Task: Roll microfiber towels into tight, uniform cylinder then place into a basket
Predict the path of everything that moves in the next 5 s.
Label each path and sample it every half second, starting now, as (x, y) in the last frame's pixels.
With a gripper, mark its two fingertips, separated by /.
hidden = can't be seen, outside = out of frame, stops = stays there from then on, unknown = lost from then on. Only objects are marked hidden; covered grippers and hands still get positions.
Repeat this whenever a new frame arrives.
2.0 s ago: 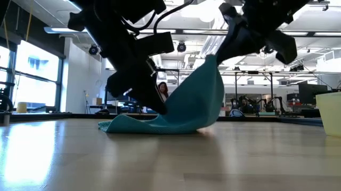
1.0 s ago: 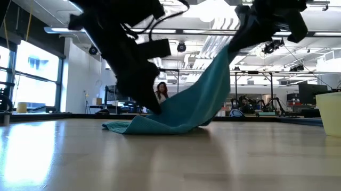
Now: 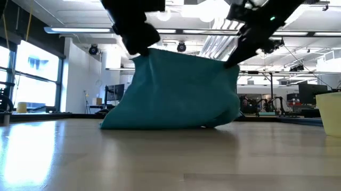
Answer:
teal microfiber towel: (176, 91) (168, 80) (173, 89) (178, 99) (179, 107) (174, 112) (169, 118) (169, 117) stops
robot's left gripper: (147, 54)/(147, 54) (135, 44)/(135, 44) (141, 40)/(141, 40) (134, 83)/(134, 83) (123, 85)/(123, 85) (126, 91)/(126, 91) (125, 106)/(125, 106) (126, 103)/(126, 103) (129, 99)/(129, 99) stops
robot's right gripper: (226, 66)/(226, 66) (206, 40)/(206, 40) (212, 55)/(212, 55) (243, 90)/(243, 90) (233, 79)/(233, 79) (217, 99)/(217, 99) (211, 109)/(211, 109) (210, 111)/(210, 111) (208, 109)/(208, 109) stops

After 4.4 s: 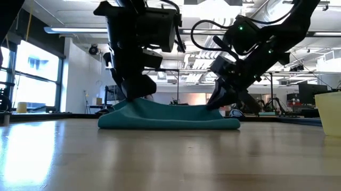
teal microfiber towel: (167, 116) (166, 117) (165, 117) (166, 119) (167, 121) (168, 123) (184, 124) (203, 125) (201, 126) (194, 127) (208, 127)
robot's left gripper: (130, 100)/(130, 100) (130, 100)/(130, 100) (130, 100)/(130, 100) (130, 104)/(130, 104) (129, 101)/(132, 106) (128, 113)/(132, 116) (134, 133)/(139, 135) (184, 117)/(190, 115) (164, 117)/(168, 119) (148, 134)/(156, 134) (184, 125)/(189, 124)
robot's right gripper: (207, 108)/(207, 108) (206, 108)/(206, 108) (206, 106)/(204, 101) (205, 103)/(203, 98) (212, 114)/(211, 112) (217, 118)/(216, 116) (212, 114)/(212, 114) (231, 128)/(231, 128) (219, 119)/(216, 114) (236, 125)/(236, 123) (219, 119)/(218, 115)

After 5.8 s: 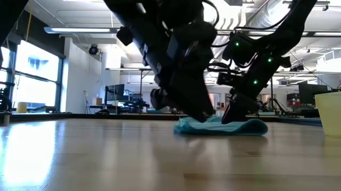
teal microfiber towel: (221, 127) (221, 127) (221, 127) (221, 127) (220, 127) (208, 127) (197, 127) (197, 127) (198, 126) (200, 126) (206, 126)
robot's left gripper: (204, 121)/(211, 115) (216, 96)/(220, 92) (185, 107)/(177, 112) (187, 114)/(177, 120) (189, 128)/(178, 134) (176, 135)/(176, 135) (152, 134)/(152, 134) (159, 132)/(159, 132) (159, 138)/(159, 138) (164, 138)/(164, 138) (172, 135)/(172, 135)
robot's right gripper: (223, 124)/(223, 122) (226, 118)/(224, 114) (249, 120)/(242, 116) (252, 121)/(245, 117) (250, 120)/(243, 116) (251, 120)/(243, 116) (245, 107)/(235, 104) (240, 116)/(229, 112) (228, 124)/(217, 118) (245, 135)/(232, 130) (255, 123)/(241, 119)

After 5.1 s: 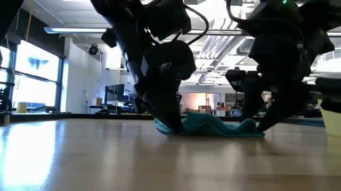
teal microfiber towel: (208, 126) (207, 126) (207, 126) (207, 125) (206, 121) (204, 114) (194, 123) (194, 125) stops
robot's left gripper: (179, 133)/(179, 133) (176, 134)/(176, 134) (177, 133)/(177, 133) (177, 133)/(177, 133) (177, 132)/(177, 132) (186, 98)/(186, 98) (160, 118)/(160, 118) (157, 127)/(157, 127) (159, 133)/(159, 133) (159, 133)/(159, 133) (160, 109)/(167, 106)
robot's right gripper: (257, 129)/(242, 124) (267, 124)/(251, 118) (262, 136)/(247, 128) (258, 133)/(257, 133) (258, 117)/(258, 117) (251, 118)/(251, 118) (236, 123)/(236, 123) (236, 113)/(231, 115) (242, 89)/(233, 93) (235, 126)/(228, 126) (237, 132)/(230, 131)

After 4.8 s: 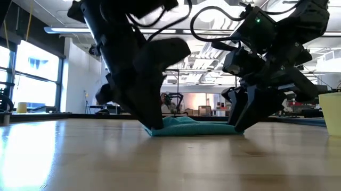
robot's left gripper: (158, 129)/(161, 129) (185, 95)/(191, 90) (165, 126)/(170, 128) (174, 115)/(178, 117) (166, 127)/(165, 134) (159, 137)/(160, 139) (158, 141)/(158, 141) (159, 141)/(159, 141) (166, 139)/(166, 139) (170, 133)/(171, 132) (165, 117)/(166, 117)
robot's right gripper: (237, 131)/(230, 130) (237, 132)/(230, 131) (237, 132)/(230, 131) (237, 132)/(230, 131) (237, 132)/(230, 131) (238, 132)/(230, 131) (245, 116)/(235, 115) (243, 129)/(232, 124) (238, 134)/(231, 131) (246, 134)/(246, 134) (243, 114)/(243, 114)

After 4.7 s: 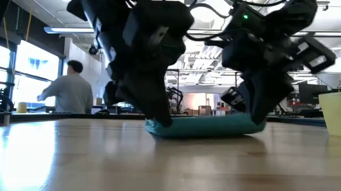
teal microfiber towel: (205, 126) (192, 125) (184, 125) (176, 124) (173, 123) (173, 123) (172, 124) (169, 126) (169, 125) (173, 123) (189, 124)
robot's left gripper: (169, 124)/(170, 124) (164, 118)/(164, 118) (151, 123)/(151, 123) (148, 133)/(148, 133) (146, 135)/(146, 135) (146, 135)/(146, 135) (146, 135)/(146, 135) (147, 135)/(147, 135) (145, 121)/(152, 122) (153, 94)/(159, 94) (181, 98)/(186, 103)
robot's right gripper: (253, 125)/(253, 125) (235, 126)/(235, 126) (228, 126)/(228, 126) (214, 127)/(214, 127) (228, 98)/(216, 100) (212, 113)/(205, 108) (218, 115)/(210, 109) (213, 128)/(207, 122) (215, 139)/(211, 136) (219, 139)/(219, 139) (238, 130)/(238, 130)

